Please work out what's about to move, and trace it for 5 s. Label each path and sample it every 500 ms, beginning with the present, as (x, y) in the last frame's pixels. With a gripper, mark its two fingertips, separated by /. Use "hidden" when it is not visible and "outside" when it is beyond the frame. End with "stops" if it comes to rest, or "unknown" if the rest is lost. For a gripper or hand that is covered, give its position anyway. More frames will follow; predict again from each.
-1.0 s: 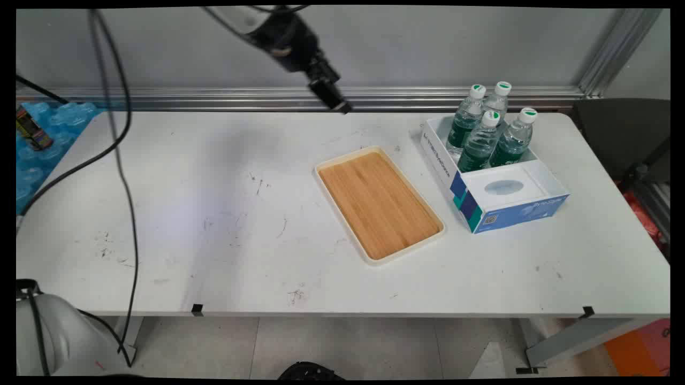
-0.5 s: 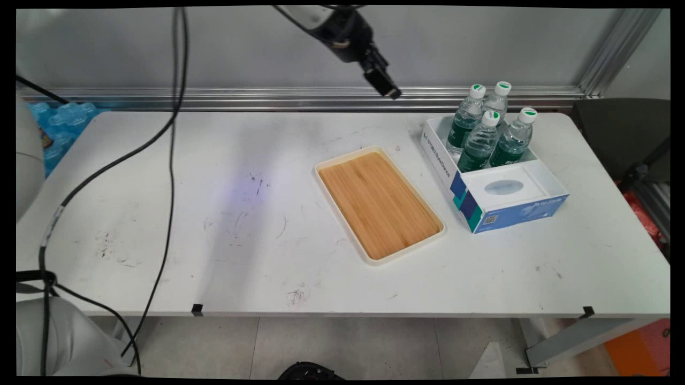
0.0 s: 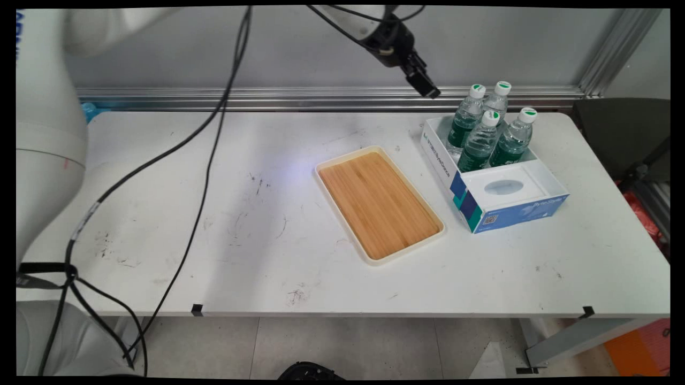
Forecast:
water bottle with green label: (464, 122) (464, 122) (464, 122) (464, 122) (465, 121) (467, 108) (453, 87) (425, 71) (382, 87) (365, 106) (370, 121)
robot gripper: (435, 96)/(426, 87) (449, 105)/(440, 94) (464, 114)/(455, 101) (473, 122)/(462, 107) (474, 123)/(467, 111) (476, 110)/(471, 99) (462, 89)/(457, 79) (434, 75)/(430, 65) (392, 92)/(388, 82) (372, 111)/(370, 100) (377, 125)/(375, 114)

